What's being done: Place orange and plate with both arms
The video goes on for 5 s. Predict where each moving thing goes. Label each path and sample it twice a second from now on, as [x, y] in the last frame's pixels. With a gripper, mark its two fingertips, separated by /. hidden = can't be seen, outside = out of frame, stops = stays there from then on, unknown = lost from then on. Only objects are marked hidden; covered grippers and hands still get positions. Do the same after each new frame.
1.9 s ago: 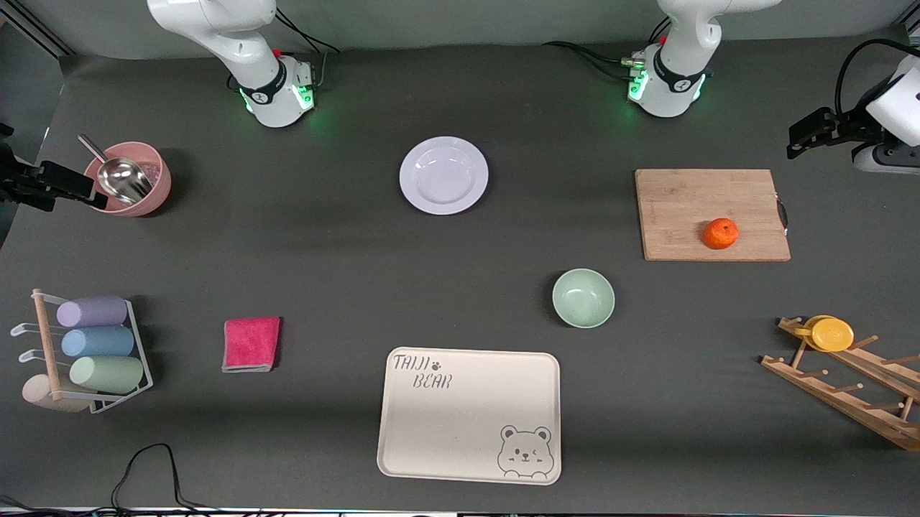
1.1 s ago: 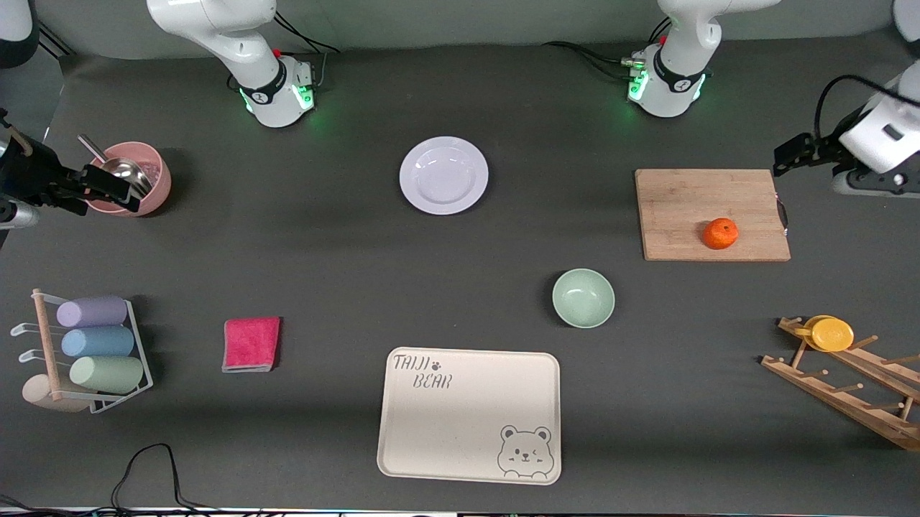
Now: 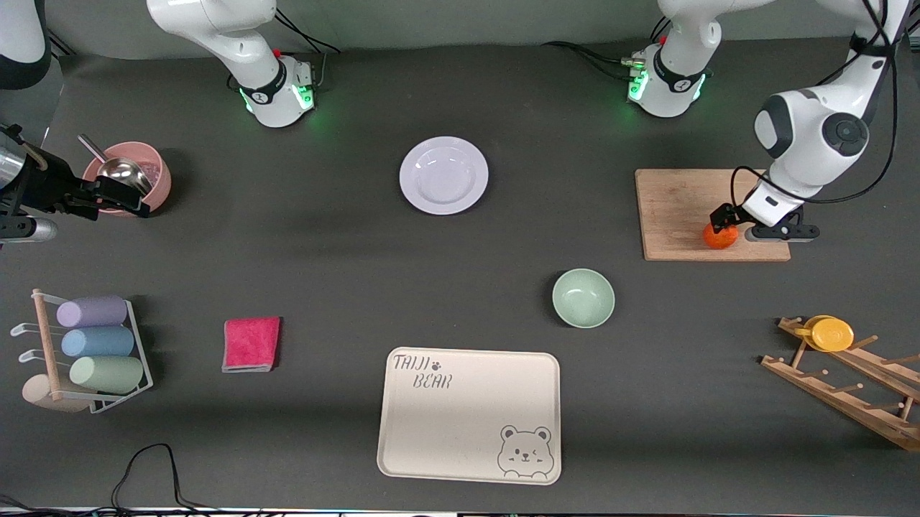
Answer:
orange: [720, 233] [726, 234] [726, 234] [726, 234] [726, 234] [726, 234] [726, 234] [731, 232] [627, 213] [543, 197] [505, 187]
robot's left gripper: [717, 230]/[756, 230] [715, 233]/[753, 232] [716, 232]/[754, 231] [718, 230]/[756, 230] [710, 234]/[747, 233] [709, 236]/[739, 236] [710, 236]/[739, 235] [717, 234]/[748, 233] [618, 234]/[648, 229] [513, 187]/[543, 181] [444, 158]/[472, 151]
robot's right gripper: [99, 215]/[146, 213] [102, 237]/[151, 235] [139, 277]/[185, 279] [219, 310]/[242, 320] [273, 331]/[281, 351] [302, 319]/[300, 342] [280, 291]/[271, 312] [281, 256]/[270, 271] [282, 243]/[273, 252] [283, 246]/[276, 254] [308, 238]/[306, 244]

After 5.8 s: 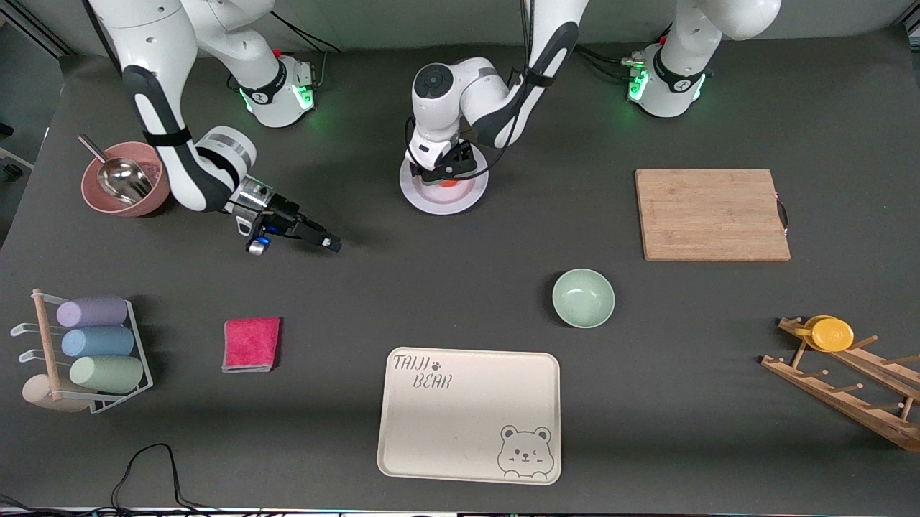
orange: [447, 172] [447, 172] [447, 172] [447, 172] [447, 172] [447, 172] [447, 172] [448, 172] [451, 180] [448, 220] [434, 282]
pale lavender plate: [443, 175] [443, 175] [443, 175] [443, 175] [443, 175] [443, 175] [443, 175] [444, 175] [448, 183] [445, 224] [431, 283]
robot's left gripper: [425, 177]/[458, 168] [454, 182]/[493, 172] [593, 206]/[636, 196] [709, 174]/[758, 171] [746, 158]/[795, 155] [745, 159]/[794, 156] [744, 160]/[793, 157] [740, 165]/[788, 163] stops
robot's right gripper: [340, 243]/[341, 248] [356, 232]/[363, 236] [388, 200]/[394, 195] [392, 193]/[399, 178] [395, 192]/[401, 176] [400, 192]/[405, 175] [408, 191]/[413, 177] [413, 188]/[414, 186] [416, 190]/[416, 189] [416, 228]/[416, 228] [391, 277]/[391, 276]

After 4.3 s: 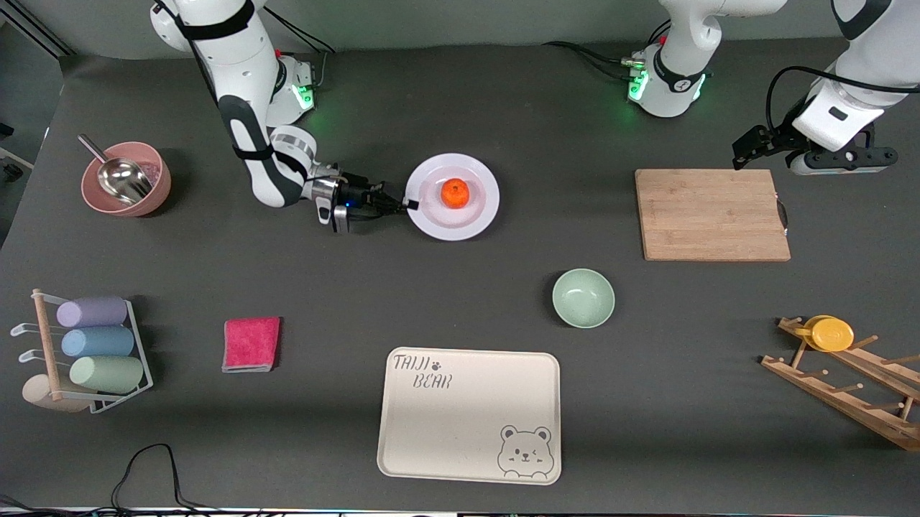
orange: [454, 192] [440, 254] [426, 316] [428, 364] [450, 397] [464, 416] stops
pale lavender plate: [451, 197] [437, 256] [423, 316] [426, 362] [447, 394] [460, 412] stops
robot's left gripper: [737, 165]/[786, 163] [735, 165]/[784, 163] [734, 167]/[783, 165] [734, 165]/[783, 163] [734, 165]/[783, 163] [738, 163]/[789, 160] [798, 154]/[852, 146] [803, 150]/[859, 141] [810, 146]/[866, 140] [801, 142]/[855, 136] [821, 159]/[882, 152]
robot's right gripper: [418, 208]/[418, 207] [405, 255]/[405, 254] [371, 314]/[371, 314] [387, 388]/[387, 389] [404, 417]/[404, 418] [422, 414]/[422, 414] [424, 414]/[424, 414] [417, 417]/[420, 416] [396, 429]/[401, 424] [354, 414]/[370, 411] [307, 377]/[332, 372]

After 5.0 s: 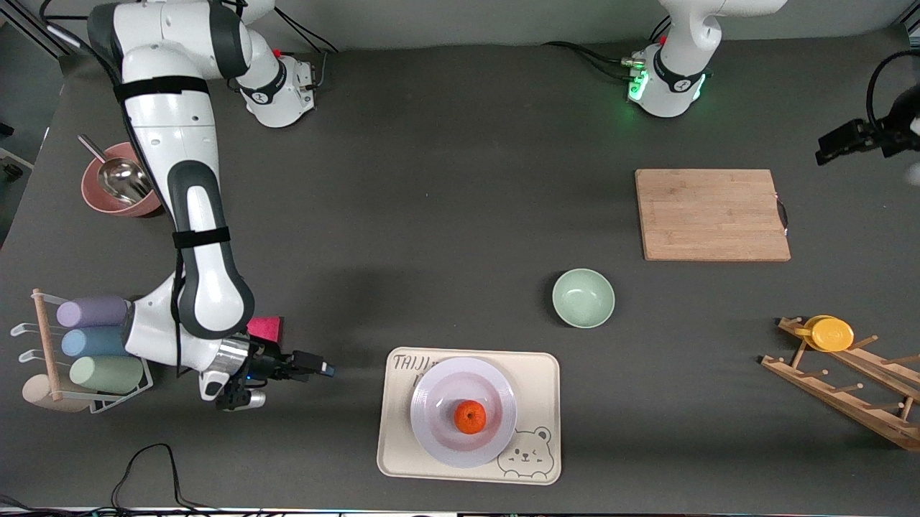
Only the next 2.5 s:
robot's left gripper: [820, 158]/[882, 150] [839, 188]/[905, 179] [837, 172]/[899, 165] [836, 167]/[899, 161] [831, 167]/[894, 161] [829, 179]/[892, 173]
robot's right gripper: [308, 378]/[333, 373] [258, 336]/[290, 328] [206, 309]/[242, 300] [164, 306]/[210, 294] [147, 302]/[196, 289] [132, 271]/[183, 257]

